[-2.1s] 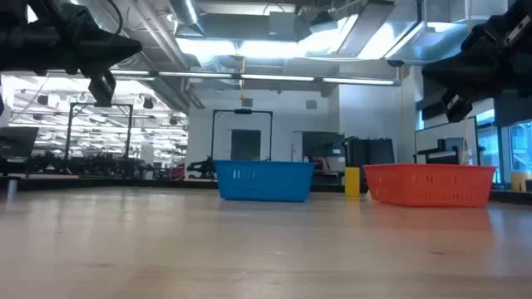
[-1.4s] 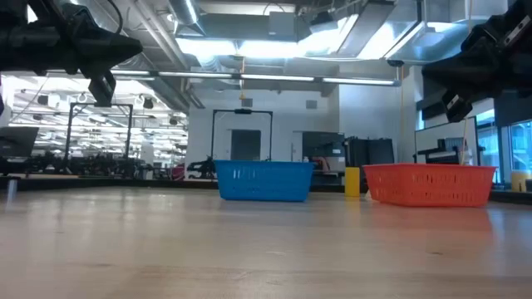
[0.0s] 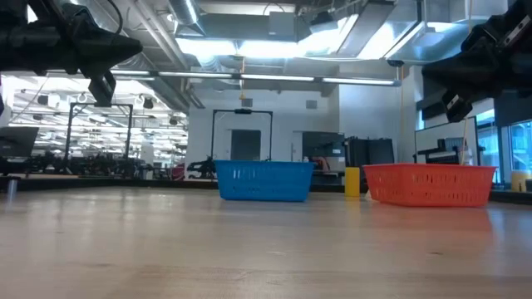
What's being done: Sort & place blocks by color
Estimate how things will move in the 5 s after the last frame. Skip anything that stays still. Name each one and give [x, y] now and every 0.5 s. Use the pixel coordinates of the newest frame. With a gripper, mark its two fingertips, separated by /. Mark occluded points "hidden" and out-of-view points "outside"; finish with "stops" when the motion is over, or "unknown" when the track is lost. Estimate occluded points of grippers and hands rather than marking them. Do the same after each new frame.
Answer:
tall blue block: hidden hidden hidden hidden hidden hidden hidden hidden hidden [173, 83] [248, 146]
robot's left gripper: [144, 49]/[143, 47] [144, 49]/[143, 47] [144, 48]/[143, 48] [139, 21]/[139, 20] outside outside outside outside outside [201, 87]/[200, 84] [241, 149]/[241, 148]

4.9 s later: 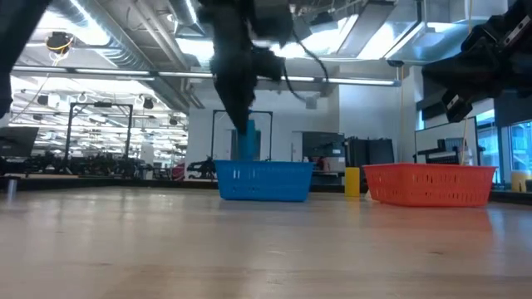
tall blue block: [247, 140] [252, 170] hidden hidden hidden hidden hidden hidden hidden hidden hidden
yellow block: hidden hidden hidden hidden hidden hidden hidden [217, 96] [257, 136] hidden hidden
robot's left gripper: [244, 135]/[244, 134] [250, 164]/[249, 165] [251, 144]/[253, 143] [168, 65]/[146, 34] outside outside outside [241, 86]/[241, 86] [274, 146]/[276, 147] [271, 131]/[277, 133] [238, 31]/[230, 3]

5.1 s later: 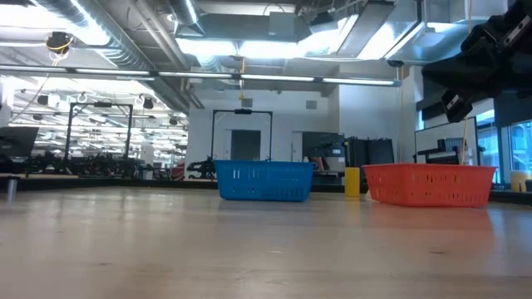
plain wooden block: hidden hidden hidden hidden [256, 94] [370, 127] [392, 136] hidden hidden hidden hidden
robot's left gripper: [182, 20]/outside outside outside outside [289, 94]/[289, 94] [386, 129]/[389, 128] [397, 123]/[412, 117] [358, 81]/[372, 67] [307, 6]/outside [215, 4]/outside outside
robot's right gripper: [423, 70]/[422, 73] [423, 70]/[422, 73] [423, 71]/[422, 73] [423, 71]/[422, 73] [423, 71]/[422, 73] [424, 71]/[423, 73] [424, 71]/[423, 73] [424, 71]/[423, 73] [427, 30]/[426, 33] outside/[400, 12] outside

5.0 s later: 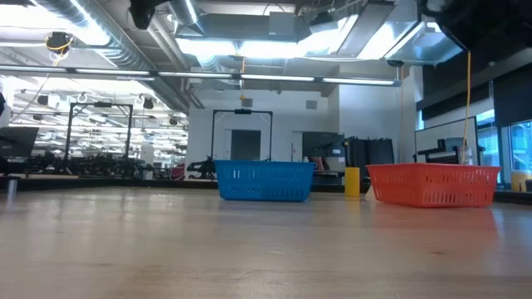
yellow block: hidden hidden hidden hidden [289, 110] [293, 147] hidden hidden hidden hidden hidden
yellow cylinder block: [352, 182] [352, 182] [352, 182] [352, 182] [352, 182] [352, 182] [352, 182] [352, 182] [350, 177] [324, 159] [292, 143]
robot's right gripper: outside outside outside [402, 96]/[415, 106] [280, 105]/[287, 111] [286, 140]/[296, 145] [317, 141]/[344, 146] [338, 170]/[366, 172] [344, 174]/[359, 175] [309, 120]/[318, 125] [287, 136]/[303, 145]

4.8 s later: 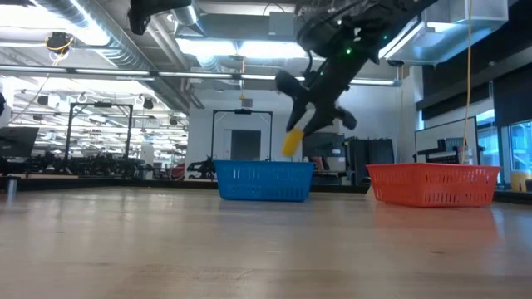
wooden triangular block: [377, 191] [377, 191] [377, 191] [377, 191] [378, 191] [415, 155] [445, 147] hidden hidden hidden hidden
blue block: hidden hidden hidden hidden hidden hidden [380, 189] [380, 189] [380, 189] [380, 189] [363, 153]
robot's right gripper: [290, 132]/[300, 137] [293, 128]/[314, 139] [362, 152]/[381, 151] [374, 187]/[394, 187] [375, 192]/[386, 193] [397, 139]/[397, 139] [450, 144]/[450, 144] [412, 126]/[425, 132] [372, 148]/[396, 156] [377, 187]/[401, 194] [387, 184]/[390, 185]

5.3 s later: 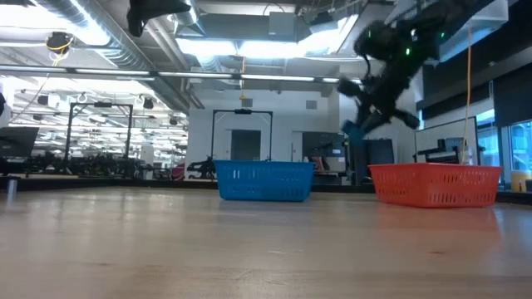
blue block: [353, 132] [292, 120] [276, 143] hidden hidden hidden hidden hidden hidden hidden hidden
blue block: hidden hidden hidden hidden hidden hidden hidden [481, 131] [301, 140] hidden hidden
robot's right gripper: [354, 138]/[356, 139] [287, 128]/[290, 131] [273, 144]/[283, 151] [292, 98]/[307, 115] outside outside outside [445, 119]/[457, 126] [290, 135]/[297, 141] [270, 107]/[296, 139] outside

